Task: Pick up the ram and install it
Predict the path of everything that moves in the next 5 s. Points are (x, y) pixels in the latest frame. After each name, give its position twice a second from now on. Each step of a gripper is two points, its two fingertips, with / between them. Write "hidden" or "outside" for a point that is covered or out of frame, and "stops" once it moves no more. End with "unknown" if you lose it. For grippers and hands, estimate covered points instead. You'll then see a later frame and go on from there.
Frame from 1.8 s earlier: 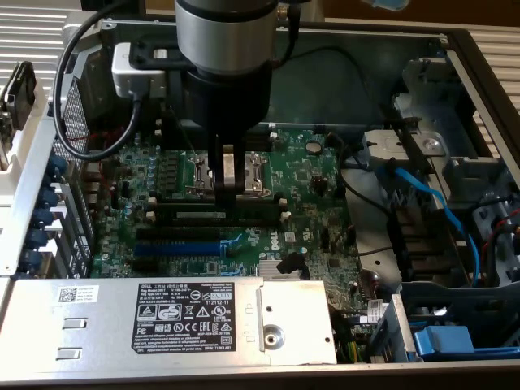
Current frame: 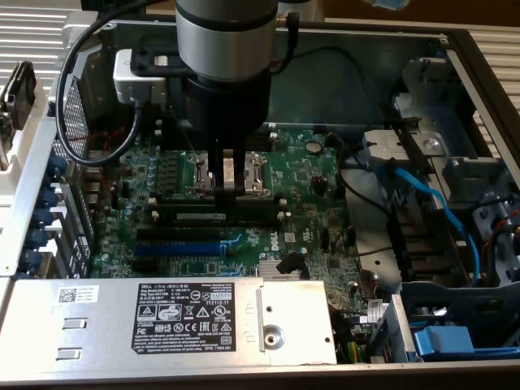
gripper: (224, 204)/(224, 204) (224, 204)/(224, 204) (225, 202)/(225, 202) (225, 191)/(225, 191) stops

